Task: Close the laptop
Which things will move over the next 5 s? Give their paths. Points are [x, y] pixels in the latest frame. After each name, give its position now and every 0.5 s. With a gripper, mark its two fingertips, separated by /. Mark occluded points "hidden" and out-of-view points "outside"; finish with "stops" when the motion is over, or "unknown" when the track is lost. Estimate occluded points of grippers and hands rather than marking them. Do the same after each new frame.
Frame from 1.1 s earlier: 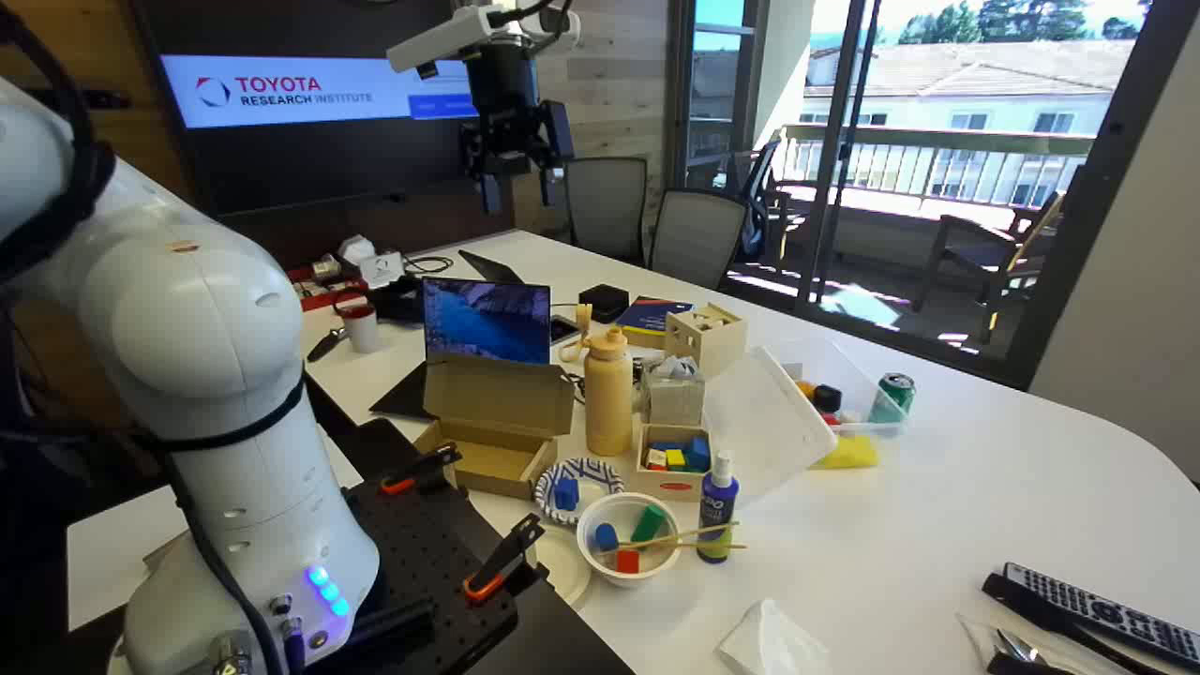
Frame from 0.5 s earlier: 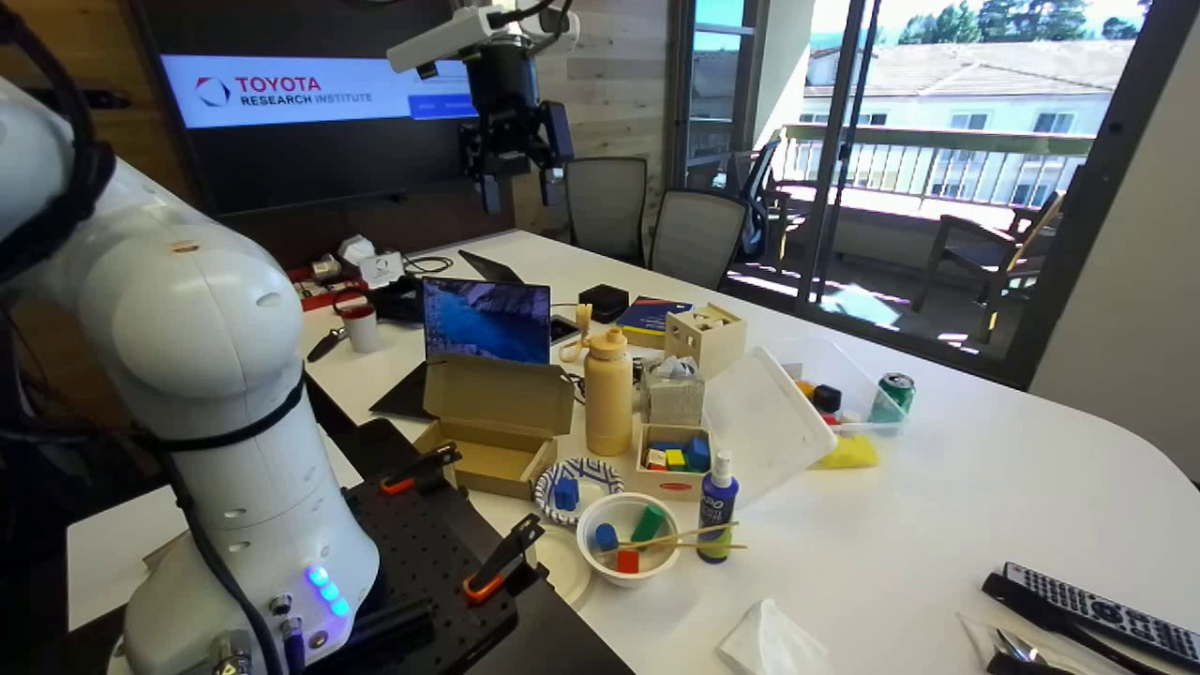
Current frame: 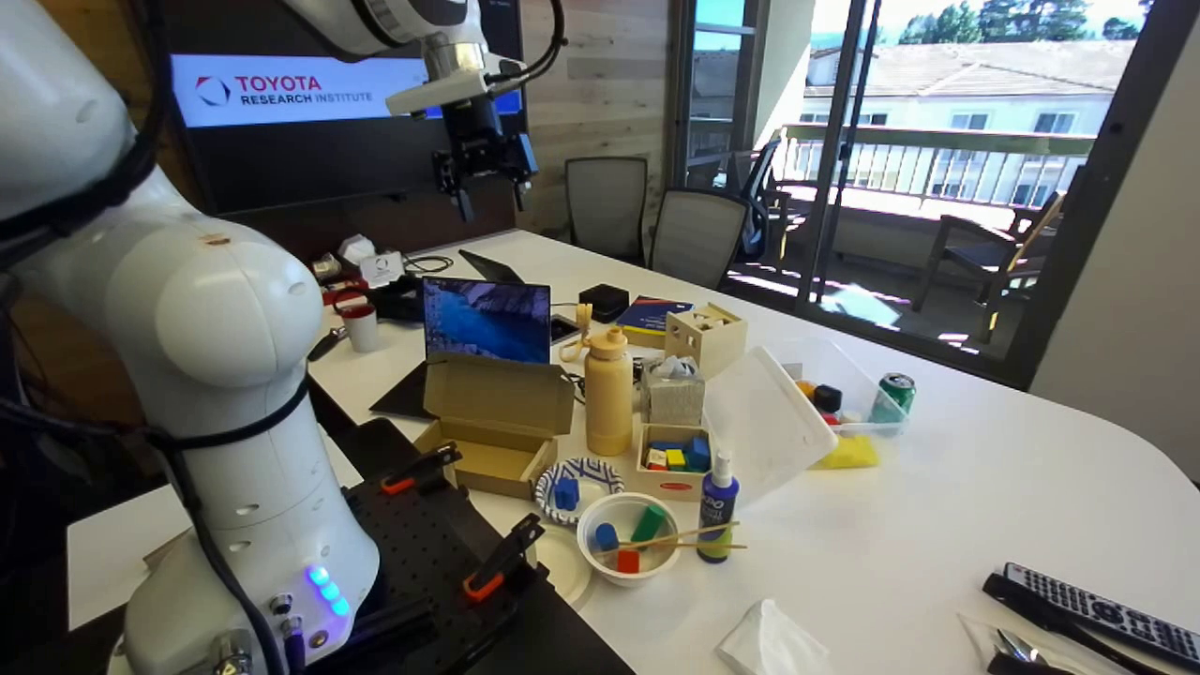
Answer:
gray laptop: [472, 356] [472, 356] [472, 356] [472, 356] [472, 356] [472, 356] [472, 357] [468, 363] [464, 368] [460, 374] [458, 380]
gripper: [522, 211]/[472, 220] [518, 220]/[476, 229] [521, 243]/[485, 249] [521, 249]/[488, 254] [515, 267]/[484, 269] [516, 279]/[485, 280] [507, 287]/[475, 288] [499, 295]/[465, 295] [486, 318]/[450, 316] [480, 337]/[443, 337] [478, 346]/[441, 346]

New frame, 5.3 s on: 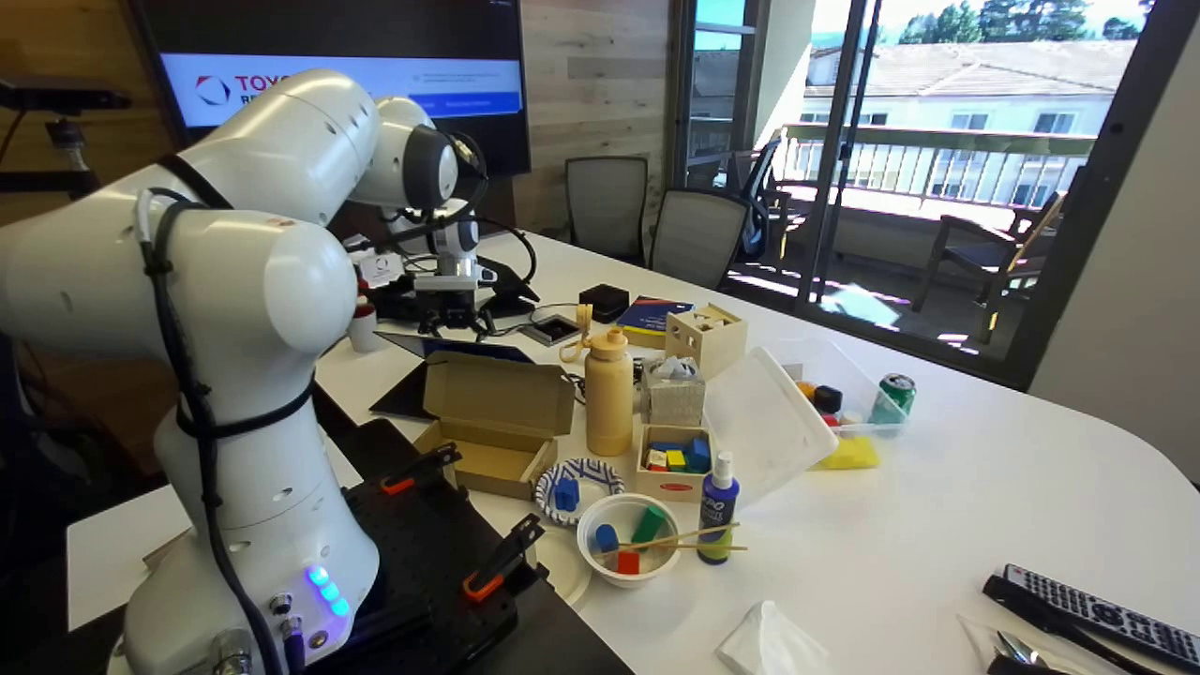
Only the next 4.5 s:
gripper: [477, 354]/[441, 354] [480, 368]/[445, 368] [480, 381]/[446, 381] [481, 383]/[447, 382] [483, 385]/[449, 385] [484, 388]/[450, 388] [490, 368]/[456, 367] [491, 329]/[456, 326] [483, 306]/[446, 304] unknown

